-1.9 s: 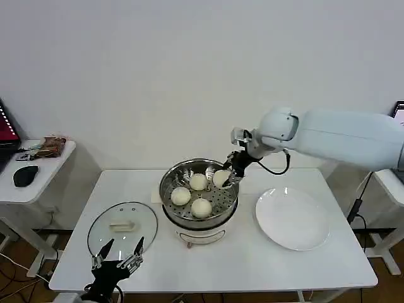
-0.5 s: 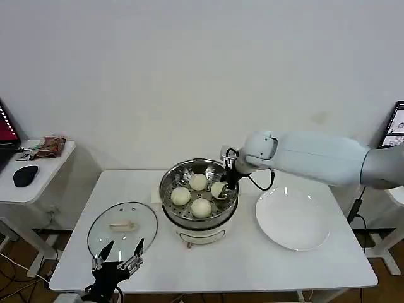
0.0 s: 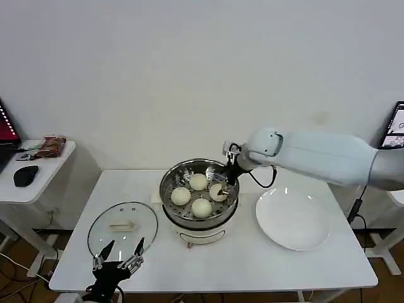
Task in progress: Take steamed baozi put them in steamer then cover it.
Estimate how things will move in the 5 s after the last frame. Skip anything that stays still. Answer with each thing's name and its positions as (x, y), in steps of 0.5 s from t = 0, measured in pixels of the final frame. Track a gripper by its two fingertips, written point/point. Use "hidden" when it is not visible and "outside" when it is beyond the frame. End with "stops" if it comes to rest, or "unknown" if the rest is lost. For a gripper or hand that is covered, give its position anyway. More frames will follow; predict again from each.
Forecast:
robot's left gripper: (112, 241)/(137, 238) (109, 243)/(135, 240) (105, 240)/(132, 237) (99, 234)/(126, 233) (95, 235)/(122, 236) (94, 241)/(119, 246) (102, 237)/(122, 249) (111, 234)/(121, 248) (109, 230)/(115, 244) (109, 224)/(114, 237) (112, 219)/(116, 232)
robot's right gripper: (221, 196)/(224, 177) (221, 180)/(228, 162) (244, 162)/(257, 147) (263, 156)/(283, 143) (288, 178)/(311, 172) (296, 205)/(320, 200) (298, 214)/(322, 210) (297, 217)/(320, 213) (295, 222)/(318, 218) (293, 225)/(315, 221) (291, 226)/(313, 222)

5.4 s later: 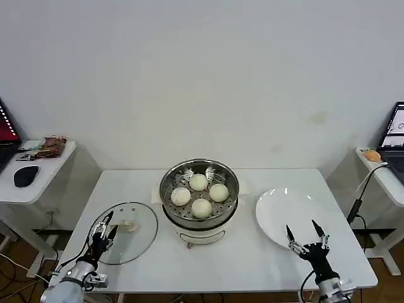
glass lid with cream handle: (122, 232) (122, 232) (122, 232) (122, 232) (121, 230) (113, 220) (106, 210) (100, 200) (103, 189) (118, 181) (137, 174)
robot's left gripper: (114, 217)/(119, 230) (119, 217)/(122, 228) (122, 217)/(125, 226) (125, 219)/(127, 224) (125, 221)/(125, 223) (120, 218)/(120, 218) (109, 203)/(109, 204) (102, 188)/(102, 188) (104, 175)/(104, 176) (117, 164)/(118, 165) (136, 158)/(136, 159)
robot's right gripper: (290, 227)/(313, 223) (292, 230)/(314, 225) (291, 232)/(313, 228) (290, 235)/(313, 231) (292, 234)/(315, 230) stops

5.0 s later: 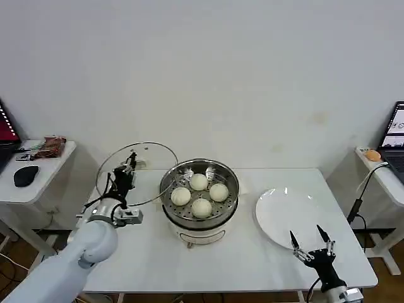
glass lid with cream handle: (137, 174) (156, 178) (172, 181) (182, 181) (191, 182) (197, 184) (199, 187) stops
robot's left gripper: (136, 158)/(136, 159) (157, 161)/(157, 162) (176, 165)/(176, 165) (186, 167)/(186, 167) (195, 165)/(195, 165) (204, 168)/(204, 168) (203, 171)/(203, 171) (205, 172)/(205, 172) (206, 174)/(206, 174) (205, 169)/(206, 178) (204, 166)/(206, 182)

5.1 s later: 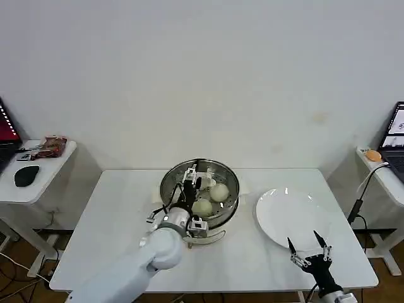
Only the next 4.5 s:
robot's left gripper: (203, 165)/(206, 182) (192, 163)/(200, 182) (170, 168)/(190, 184) (126, 175)/(148, 180) (108, 207)/(129, 210) (114, 224)/(136, 228) (116, 229)/(137, 233) stops
robot's right gripper: (291, 240)/(314, 234) (292, 240)/(315, 235) (294, 237)/(317, 232) (303, 233)/(327, 229) (313, 236)/(337, 234) (313, 238)/(336, 236) (311, 239)/(334, 238) (306, 240)/(328, 239) (301, 241)/(324, 239) (299, 240)/(321, 239)

